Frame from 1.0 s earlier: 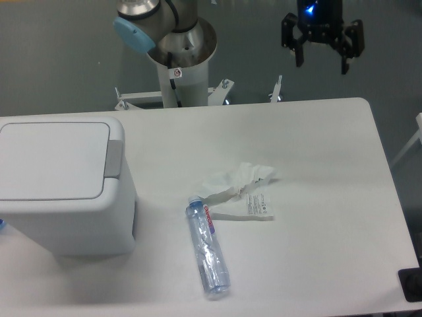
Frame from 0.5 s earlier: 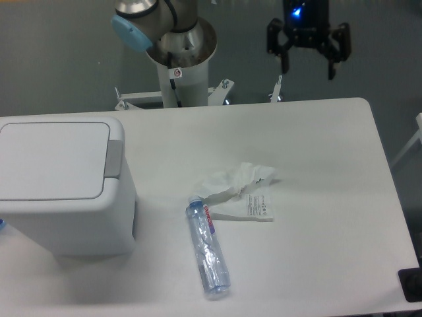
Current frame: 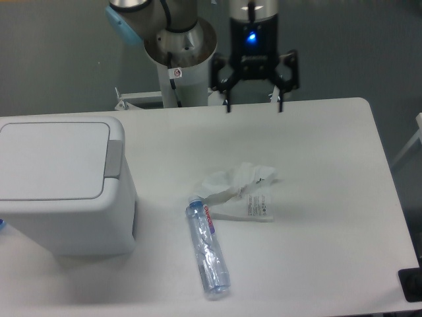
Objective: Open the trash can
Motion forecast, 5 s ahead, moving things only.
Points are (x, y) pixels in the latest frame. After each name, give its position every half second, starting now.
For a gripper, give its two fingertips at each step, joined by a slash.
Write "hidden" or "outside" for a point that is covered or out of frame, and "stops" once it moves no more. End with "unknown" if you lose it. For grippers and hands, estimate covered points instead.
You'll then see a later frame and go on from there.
white trash can lid: (52, 160) (52, 160) (52, 160) (52, 160) (52, 160) (52, 160) (52, 160) (52, 160) (52, 160) (7, 131) (3, 149)
gripper: (279, 110)/(231, 111) (214, 143)/(166, 144) (180, 160)/(130, 159) (168, 160)/(119, 159) (164, 162)/(116, 160) (165, 163)/(117, 162) (166, 166)/(118, 165) (166, 166)/(118, 165) (167, 167)/(118, 166) (167, 167)/(119, 165) (166, 149)/(115, 147)

